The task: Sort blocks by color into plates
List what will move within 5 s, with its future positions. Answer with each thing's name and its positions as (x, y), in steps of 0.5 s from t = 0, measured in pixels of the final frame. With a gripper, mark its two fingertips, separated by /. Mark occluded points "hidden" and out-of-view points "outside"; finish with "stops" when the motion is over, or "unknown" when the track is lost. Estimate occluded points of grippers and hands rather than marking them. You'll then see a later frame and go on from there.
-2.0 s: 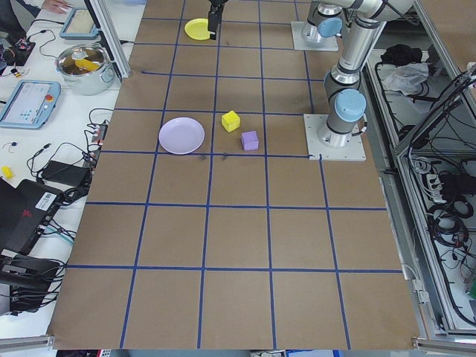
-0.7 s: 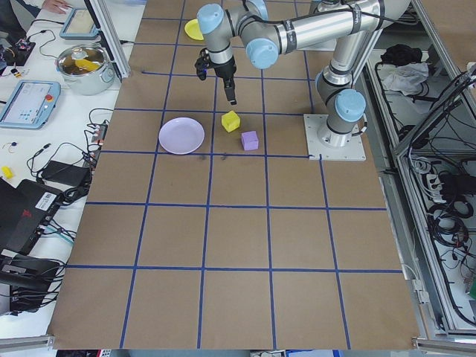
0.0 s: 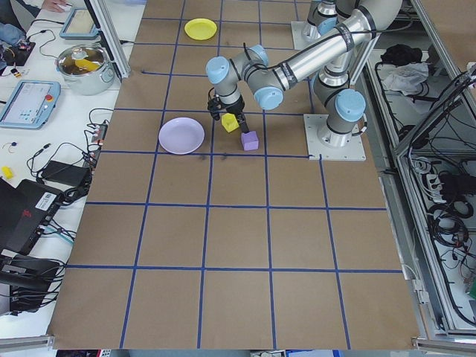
purple block: (250, 141) (250, 141) (250, 141) (250, 141) (250, 141) (249, 140) (240, 137) (219, 133) (195, 128) (176, 125) (173, 130)
robot's left gripper: (246, 131)/(241, 116) (247, 136)/(243, 121) (248, 141)/(243, 126) (251, 143)/(247, 128) (252, 146)/(250, 138) (251, 142)/(251, 142) (244, 139)/(244, 139) (205, 124)/(205, 124) (181, 124)/(181, 124) (179, 129)/(179, 127) (171, 137)/(175, 120)

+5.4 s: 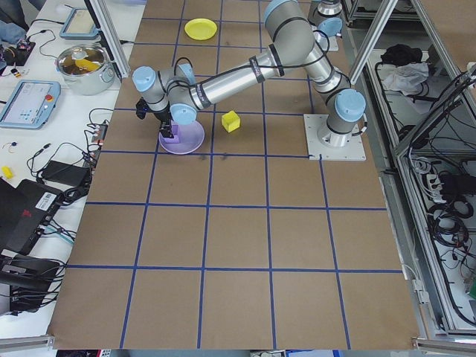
yellow block: (231, 121) (231, 121) (231, 121) (231, 121) (231, 121) (232, 121) (235, 122) (238, 122) (239, 119) (240, 114) (240, 109)
robot's left gripper: (172, 137)/(175, 120) (179, 115)/(181, 100) (209, 124)/(206, 109) (220, 125)/(211, 111) (223, 123)/(214, 110) (226, 124)/(217, 112) (231, 127)/(222, 114) (237, 130)/(228, 118) (239, 129)/(232, 120) (237, 124)/(237, 124) (237, 110)/(237, 110)

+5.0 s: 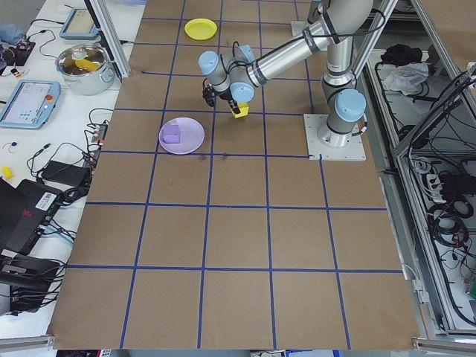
yellow block: (240, 109) (238, 89) (235, 69) (233, 51) (231, 52) stops
robot's left gripper: (237, 109)/(237, 109) (234, 73)/(234, 73) (236, 57)/(236, 57) (230, 49)/(230, 49) (232, 56)/(232, 48) (229, 57)/(227, 44) (227, 54)/(226, 40) (223, 50)/(225, 36) (222, 62)/(226, 48) (217, 79)/(221, 65) (219, 52)/(222, 39)
robot's right gripper: outside outside outside outside outside outside outside outside outside (222, 7)/outside (229, 27)/(224, 18)

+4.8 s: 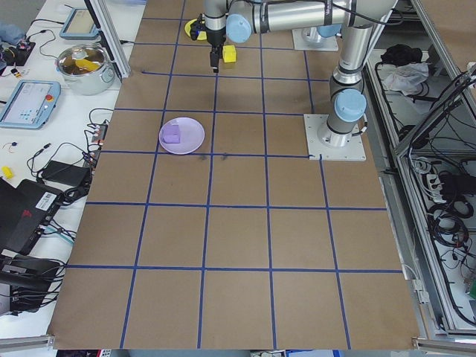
yellow block: (229, 54) (229, 54) (229, 54) (229, 54) (229, 54) (219, 43) (208, 30) (198, 20) (196, 23) (194, 27) (194, 27)
robot's left gripper: (216, 73)/(220, 60) (221, 33)/(224, 19) (221, 28)/(223, 13) (224, 26)/(225, 10) stops
robot's right gripper: (225, 17)/(221, 7) (231, 36)/(227, 28) (231, 49)/(228, 41) (232, 54)/(228, 46) (230, 54)/(230, 54) (222, 42)/(222, 42) (205, 14)/(205, 14) (199, 22)/(198, 20) (200, 26)/(194, 16) (201, 19)/(195, 9) outside

